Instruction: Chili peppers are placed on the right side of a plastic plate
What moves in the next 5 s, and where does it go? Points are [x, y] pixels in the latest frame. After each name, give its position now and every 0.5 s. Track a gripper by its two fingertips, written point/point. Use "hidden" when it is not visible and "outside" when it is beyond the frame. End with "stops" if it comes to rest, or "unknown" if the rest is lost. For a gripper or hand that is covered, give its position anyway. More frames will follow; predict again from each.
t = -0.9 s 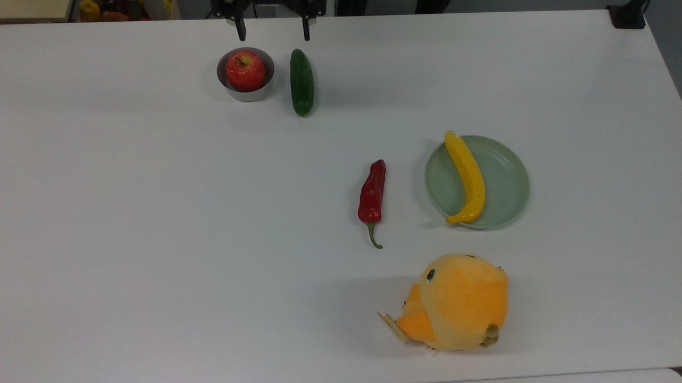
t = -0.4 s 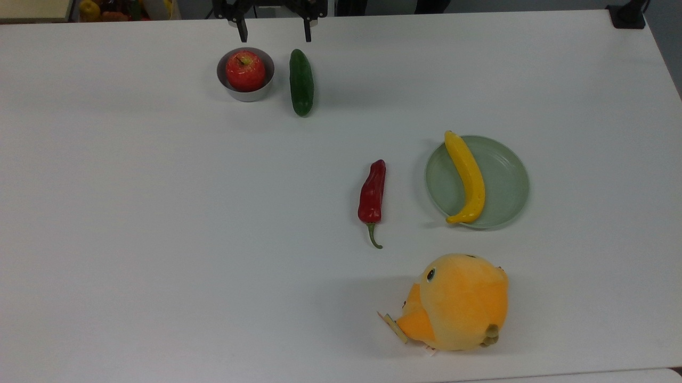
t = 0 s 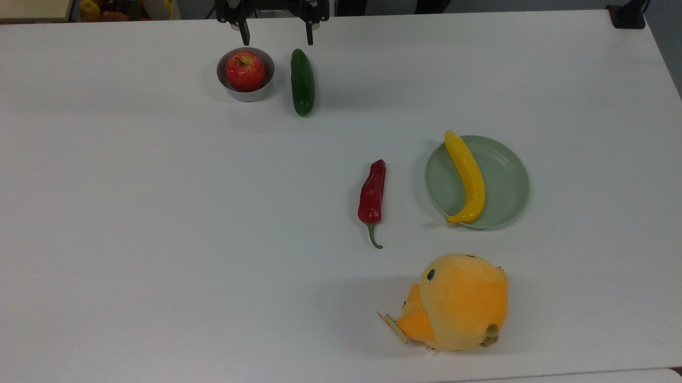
red chili pepper: [372, 198] [372, 198] [372, 198] [372, 198] [372, 198] [372, 198] [368, 197] [369, 190] [395, 165] [404, 163] [401, 168]
gripper: [251, 46]/[308, 45] [274, 81]/[328, 78] [300, 130]/[352, 127] [322, 164]/[372, 163] [342, 190]/[389, 191] [353, 195]/[390, 195] [359, 198]/[378, 198] [357, 188]/[375, 188] [385, 165]/[403, 163] [395, 163]/[413, 160] [388, 166]/[420, 161]

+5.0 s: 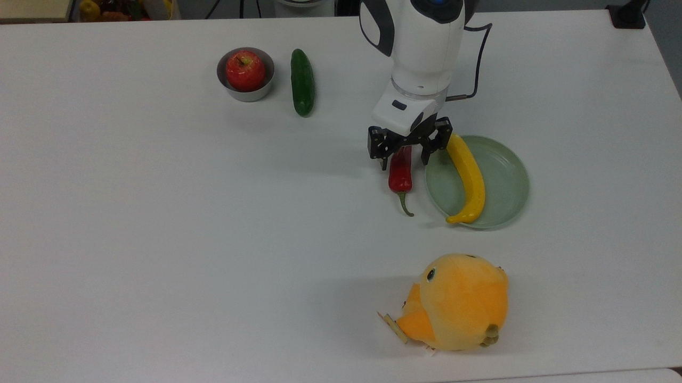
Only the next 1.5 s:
gripper: [387, 165]/[422, 160] [377, 162]/[421, 157] [333, 108]/[384, 109] [279, 46]/[335, 54]

